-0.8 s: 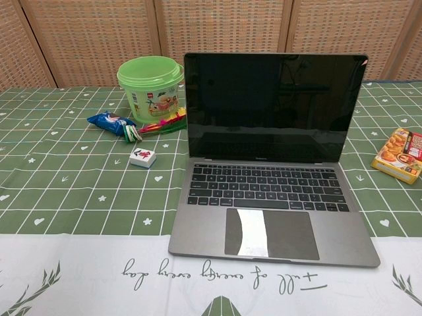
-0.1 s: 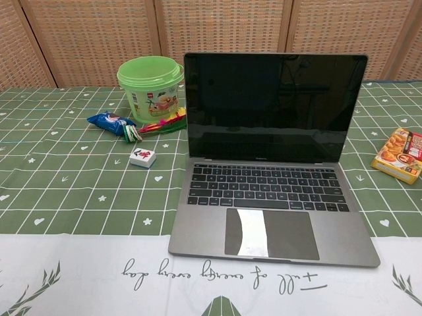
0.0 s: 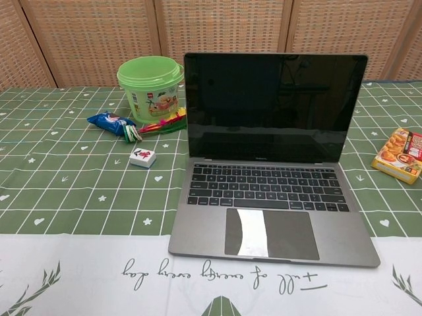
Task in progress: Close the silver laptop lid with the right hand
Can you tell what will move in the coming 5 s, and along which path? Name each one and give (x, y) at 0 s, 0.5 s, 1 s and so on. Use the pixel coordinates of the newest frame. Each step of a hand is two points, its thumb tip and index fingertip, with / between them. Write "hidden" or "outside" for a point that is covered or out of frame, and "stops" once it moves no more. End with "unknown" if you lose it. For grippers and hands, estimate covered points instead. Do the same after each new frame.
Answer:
silver laptop: (271, 160) (271, 160) (271, 160) (271, 160) (271, 160) (269, 161) (265, 166) (262, 174) (259, 185) (256, 204) (253, 224)
black five-fingered robot hand: outside outside (404, 75)/(390, 52) (383, 78)/(375, 60) (365, 73)/(358, 60) (355, 67)/(346, 57) (358, 58)/(337, 64) (365, 54)/(334, 75) (365, 62)/(331, 89) (356, 78)/(323, 110) (340, 105)/(309, 139)

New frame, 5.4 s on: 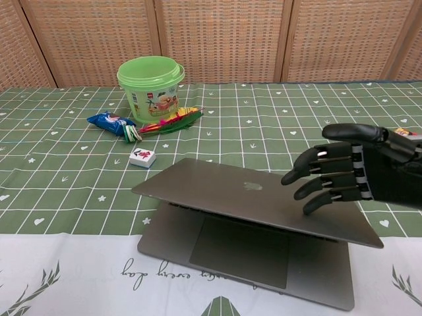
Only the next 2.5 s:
black five-fingered robot hand: (322, 132)/(294, 168) (303, 166)/(279, 201) (286, 200)/(267, 231) (290, 194)/(267, 221) (348, 168)/(317, 125) outside

